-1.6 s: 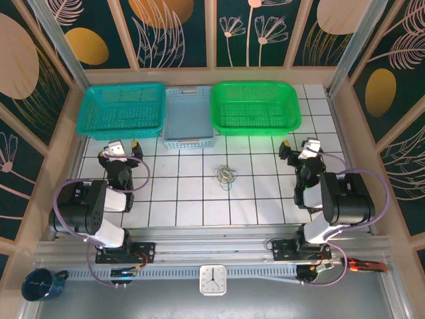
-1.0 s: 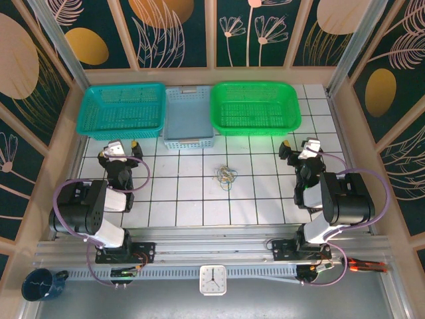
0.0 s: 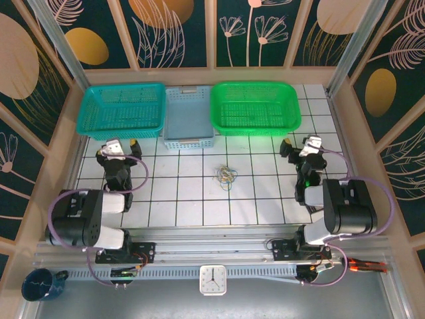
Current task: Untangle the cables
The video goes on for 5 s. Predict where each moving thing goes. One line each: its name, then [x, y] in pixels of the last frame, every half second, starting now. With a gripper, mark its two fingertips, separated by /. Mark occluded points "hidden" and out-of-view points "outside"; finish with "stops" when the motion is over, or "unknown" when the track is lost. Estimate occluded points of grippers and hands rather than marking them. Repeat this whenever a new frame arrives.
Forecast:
robot's left gripper: [106, 147]/[130, 140] [102, 134]/[126, 125] [125, 132]/[143, 123] [168, 140]/[186, 135] [186, 153]/[204, 147] [185, 153]/[203, 147] [184, 151]/[201, 144] [184, 151]/[201, 145] [185, 151]/[202, 146] [193, 152]/[209, 148] [189, 153]/[206, 147]
robot's right gripper: [288, 140]/[311, 143] [307, 120]/[326, 133] [275, 128]/[291, 134] [238, 157]/[248, 158] [229, 168]/[234, 168] [221, 174]/[227, 173] [222, 171]/[222, 171] [225, 162]/[225, 162] [227, 171]/[229, 171] [237, 169]/[244, 169] [229, 161]/[239, 158]

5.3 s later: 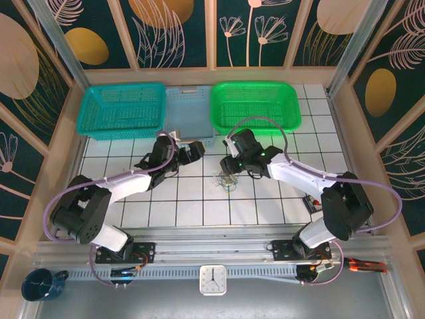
yellow cable: [227, 177] [226, 178] [226, 177] [226, 172] [231, 162] [226, 164] [222, 163] [218, 160] [214, 155] [209, 137] [238, 112]
blue cable: [227, 181] [227, 182] [226, 181] [225, 178] [231, 168] [226, 175] [225, 176] [225, 175] [223, 179] [221, 185] [221, 186]
tangle of white and yellow cables: [226, 179] [226, 180] [225, 179] [224, 176] [230, 167] [225, 172] [222, 173] [221, 173] [220, 177] [218, 182] [217, 183]
robot's left gripper: [185, 153]/[201, 147] [180, 157]/[197, 149] [180, 158]/[196, 150] [182, 157]/[198, 150] [187, 156]/[202, 152] [194, 155]/[210, 156] [204, 152]/[219, 159] [209, 154]/[224, 162] [210, 159]/[222, 165] [209, 165]/[219, 171] [206, 162]/[220, 168]
robot's right gripper: [225, 165]/[235, 160] [224, 169]/[233, 164] [227, 164]/[227, 164] [226, 151]/[226, 151] [229, 138]/[229, 138] [226, 138]/[227, 138] [218, 145]/[218, 145] [213, 142]/[213, 142] [213, 136]/[213, 136] [214, 118]/[214, 118] [243, 98]/[243, 98]

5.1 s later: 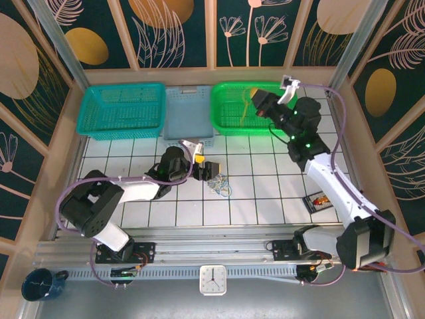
yellow cable: [245, 106] [260, 104] [251, 110] [244, 113] stops
blue cable: [221, 186] [221, 186] [221, 186] [221, 186] [221, 186] [220, 185] [216, 184] [212, 183] stops
tangle of white and yellow cables: [217, 183] [216, 182] [216, 182] [216, 182] [216, 182] [215, 182] [211, 181] [207, 179] stops
robot's left gripper: [204, 159]/[219, 165] [199, 145]/[217, 148] [196, 144]/[213, 144] [185, 148]/[202, 144] [183, 149]/[199, 143] [184, 153]/[200, 146] [184, 153]/[200, 146] [179, 155]/[194, 146] stops
robot's right gripper: [252, 90]/[252, 90] [264, 87]/[265, 88] [255, 96]/[262, 100] [247, 107]/[254, 109] [217, 174]/[225, 172] [217, 183]/[222, 182] [208, 168]/[212, 168] [206, 166]/[213, 163] [207, 171]/[210, 170] [218, 169]/[218, 168] [217, 171]/[223, 169]

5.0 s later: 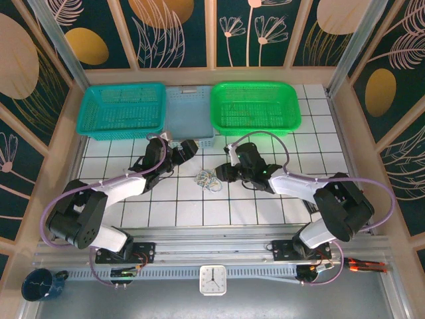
blue cable: [211, 182] [211, 182] [211, 182] [209, 179] [216, 169] [219, 166] [220, 166] [223, 164] [227, 162] [228, 159] [227, 157]
tangle of white and yellow cables: [207, 179] [207, 179] [207, 179] [207, 179] [215, 172] [218, 171] [219, 171] [222, 170] [227, 167] stops
robot's left gripper: [180, 155]/[195, 145] [180, 155]/[195, 145] [180, 155]/[195, 145] [180, 155]/[195, 145] [183, 155]/[198, 147] [198, 159]/[215, 158] [201, 161]/[219, 161] [201, 167]/[219, 168] [200, 168]/[219, 169] [197, 169]/[216, 170] [198, 161]/[217, 162]
robot's right gripper: [217, 171]/[223, 169] [211, 173]/[217, 170] [208, 173]/[213, 170] [214, 169]/[214, 169] [223, 160]/[223, 160] [222, 158]/[222, 158] [223, 159]/[223, 159] [224, 155]/[224, 155] [229, 142]/[229, 142] [230, 149]/[230, 149] [230, 144]/[230, 144]

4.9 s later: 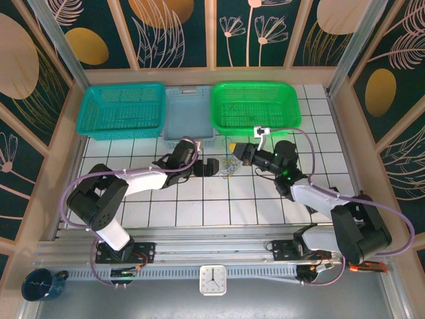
blue cable: [227, 157] [228, 156] [225, 139] [227, 126] [233, 123] [240, 125] [242, 126] [240, 128] [236, 133] [232, 137] [230, 138]
robot's left gripper: [197, 163]/[216, 165] [204, 158]/[222, 160] [203, 166]/[221, 167] [202, 166]/[220, 168] [199, 161]/[217, 163] [197, 164]/[215, 165] [200, 161]/[217, 160] [208, 146]/[220, 145] [213, 135]/[225, 136] [212, 134]/[224, 142] [214, 136]/[224, 143]
robot's right gripper: [230, 145]/[230, 145] [230, 144]/[230, 144] [227, 126]/[227, 126] [233, 118]/[233, 118] [240, 118]/[240, 118] [260, 113]/[260, 113] [261, 114]/[261, 114] [258, 116]/[258, 116] [255, 118]/[255, 118] [250, 117]/[250, 117] [247, 118]/[247, 118]

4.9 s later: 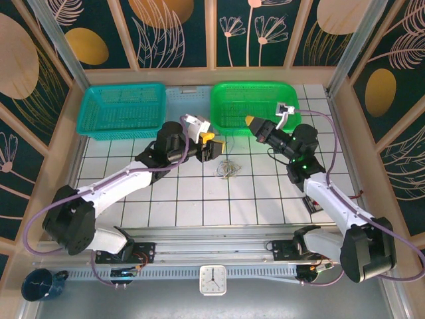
blue cable: [230, 138] [228, 138] [229, 140] [226, 130] [230, 116] [232, 111] [234, 107] [235, 106] [232, 102] [212, 91] [193, 81]
robot's left gripper: [214, 136]/[224, 143] [218, 138]/[222, 141] [223, 131]/[223, 131] [227, 109]/[227, 109] [228, 96]/[228, 96] [230, 91]/[230, 91] [231, 87]/[231, 87] [231, 86]/[231, 86] [227, 78]/[227, 78] [204, 58]/[204, 58] [187, 49]/[187, 49]
robot's right gripper: [247, 118]/[247, 118] [242, 120]/[242, 120] [239, 120]/[244, 121] [240, 131]/[247, 130] [236, 135]/[242, 133] [232, 138]/[239, 135] [234, 136]/[241, 133] [233, 129]/[241, 127] [235, 131]/[235, 131] [230, 139]/[236, 139] [233, 135]/[240, 134]

